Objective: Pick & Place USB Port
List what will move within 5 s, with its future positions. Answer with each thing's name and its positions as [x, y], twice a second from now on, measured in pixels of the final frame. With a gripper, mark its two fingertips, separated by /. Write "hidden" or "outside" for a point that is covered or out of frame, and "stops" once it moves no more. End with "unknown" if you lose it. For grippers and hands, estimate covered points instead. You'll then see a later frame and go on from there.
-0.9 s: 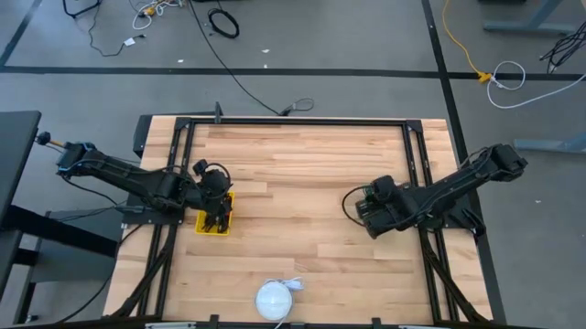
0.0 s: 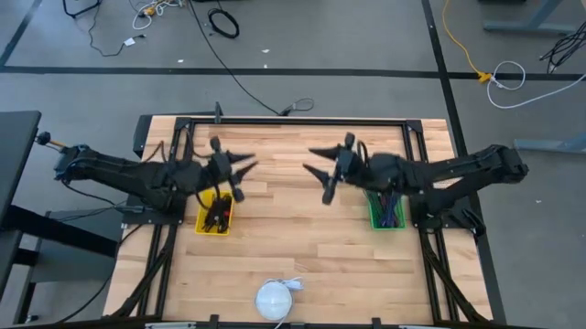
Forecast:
robot's left gripper: [255, 157]/[258, 163] [244, 142]/[247, 148] [226, 160]/[228, 165] [228, 171]/[230, 176] stops
robot's right gripper: [304, 168]/[310, 154] [305, 153]/[311, 141] [325, 168]/[330, 159] [342, 181]/[346, 172] [342, 181]/[346, 172] [349, 175]/[353, 166] [393, 153]/[392, 144] [427, 146]/[422, 136] [391, 158]/[391, 149] [370, 172]/[373, 163] [369, 173]/[373, 163]

